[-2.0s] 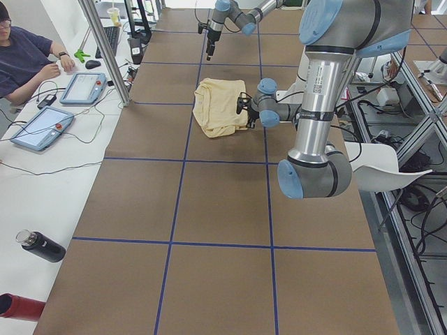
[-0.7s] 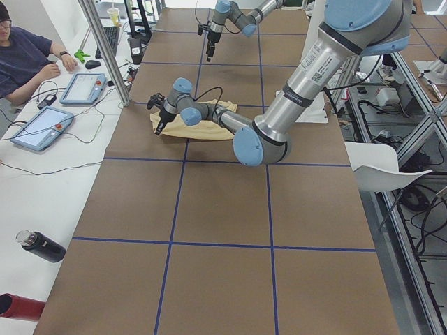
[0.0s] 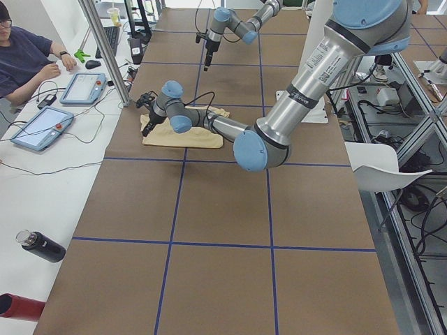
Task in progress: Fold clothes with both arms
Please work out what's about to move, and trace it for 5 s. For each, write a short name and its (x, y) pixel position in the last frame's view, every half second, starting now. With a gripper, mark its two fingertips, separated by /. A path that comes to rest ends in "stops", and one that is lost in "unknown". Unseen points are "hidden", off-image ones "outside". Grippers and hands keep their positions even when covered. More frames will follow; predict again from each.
pale yellow shirt: (185, 128) (185, 128) (185, 128) (185, 128) (185, 128) (185, 128) (186, 127) (189, 125) (194, 121) (202, 114) (206, 113)
robot's left gripper: (145, 135)/(151, 129) (152, 140)/(162, 128) (154, 142)/(163, 130) stops
robot's right gripper: (206, 71)/(206, 64) (203, 92)/(207, 85) (207, 103)/(210, 98) (207, 105)/(208, 101) (207, 106)/(209, 102) (208, 108)/(209, 104) (209, 109)/(210, 106) (209, 107)/(210, 107) (214, 98)/(214, 98) (223, 90)/(223, 90) (226, 91)/(226, 91)

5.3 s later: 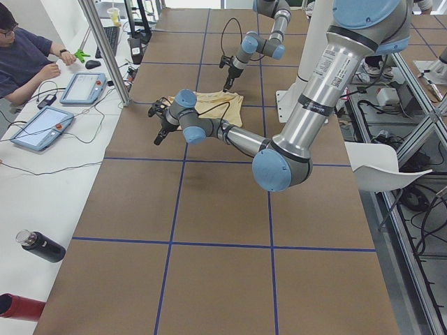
robot's right gripper: (224, 92)/(225, 89) (219, 95)/(219, 86) (224, 103)/(223, 94) (225, 102)/(223, 96) (225, 101)/(223, 96) (225, 96)/(225, 96) (228, 89)/(228, 88) (226, 91)/(223, 83) (215, 94)/(212, 83) (213, 96)/(210, 85) (209, 95)/(207, 84)

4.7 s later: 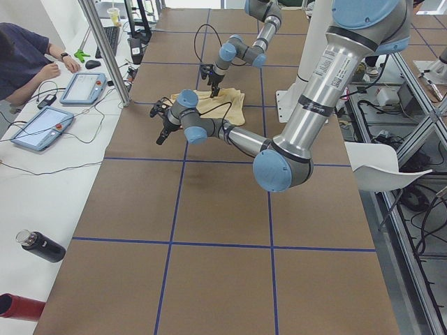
robot's left gripper: (159, 143)/(167, 131) (160, 143)/(169, 131) (161, 143)/(169, 131) (161, 143)/(169, 131) (161, 143)/(170, 131) (161, 143)/(170, 131) (162, 143)/(170, 131) (163, 142)/(171, 130) (178, 130)/(184, 117) (214, 121)/(217, 108) (236, 122)/(236, 109)
robot's right gripper: (212, 97)/(209, 86) (207, 92)/(204, 81) (202, 85)/(200, 73) (193, 91)/(193, 79) (191, 99)/(191, 87) (192, 100)/(191, 88) (189, 94)/(188, 82) (186, 83)/(185, 70) (195, 75)/(194, 65) (213, 77)/(214, 69) (219, 79)/(220, 71)

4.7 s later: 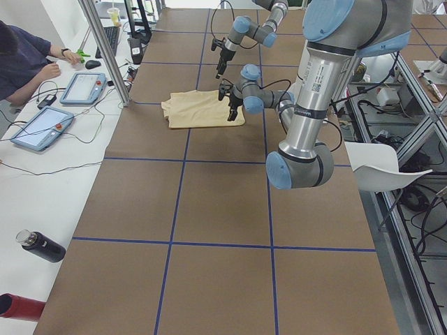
robot's left gripper: (229, 121)/(230, 107) (237, 123)/(237, 113) (237, 123)/(237, 118) (238, 124)/(238, 119) (240, 124)/(240, 119) (241, 125)/(241, 120) (241, 125)/(241, 120) (241, 124)/(241, 122) stops
robot's right gripper: (217, 78)/(218, 71) (219, 79)/(220, 71) (219, 79)/(220, 71) (220, 79)/(220, 71) (220, 79)/(220, 71) (220, 79)/(220, 71) (220, 79)/(220, 71) (220, 80)/(221, 72) (222, 81)/(223, 73) (230, 88)/(232, 81) (235, 92)/(239, 87)

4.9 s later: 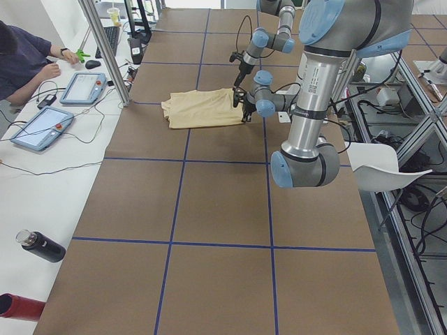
pale yellow shirt: (205, 109) (205, 109) (205, 109) (205, 109) (205, 109) (205, 109) (206, 108) (210, 107) (228, 104) (230, 104) (227, 105)
robot's left gripper: (243, 122)/(243, 122) (243, 122)/(243, 122) (243, 122)/(243, 122) (243, 122)/(243, 121) (243, 122)/(243, 121) (243, 121)/(243, 121) (243, 121)/(243, 121) (246, 112)/(246, 112) (262, 96)/(262, 96) (265, 95)/(265, 95) (252, 103)/(252, 103)
robot's right gripper: (234, 91)/(237, 86) (238, 93)/(242, 89) (238, 94)/(243, 92) (239, 96)/(243, 93) (239, 98)/(242, 95) (238, 95)/(240, 94) (238, 94)/(239, 94) (243, 90)/(243, 89) (261, 72)/(261, 72) (262, 71)/(263, 70) (241, 78)/(241, 77)

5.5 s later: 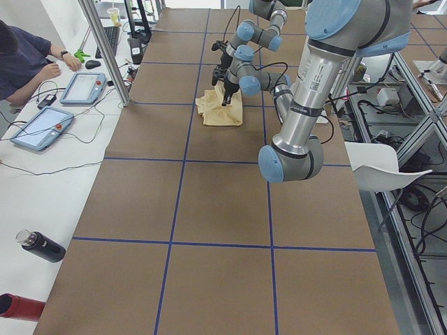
pale yellow shirt: (221, 107) (218, 108) (215, 109) (212, 110) stops
robot's left gripper: (223, 106)/(223, 106) (204, 110)/(204, 110) (198, 112)/(198, 112) (193, 117)/(194, 116) (187, 121)/(192, 112) (188, 130)/(196, 118) (172, 162)/(187, 150) (174, 218)/(189, 201) (184, 244)/(197, 222) (198, 246)/(208, 222) (203, 249)/(212, 225)
robot's right gripper: (215, 81)/(215, 81) (208, 88)/(209, 88) (204, 87)/(204, 87) (201, 87)/(202, 86) (196, 81)/(200, 76) (199, 58)/(201, 51) (206, 25)/(204, 18) (220, 10)/(220, 5) (226, 8)/(227, 2) stops

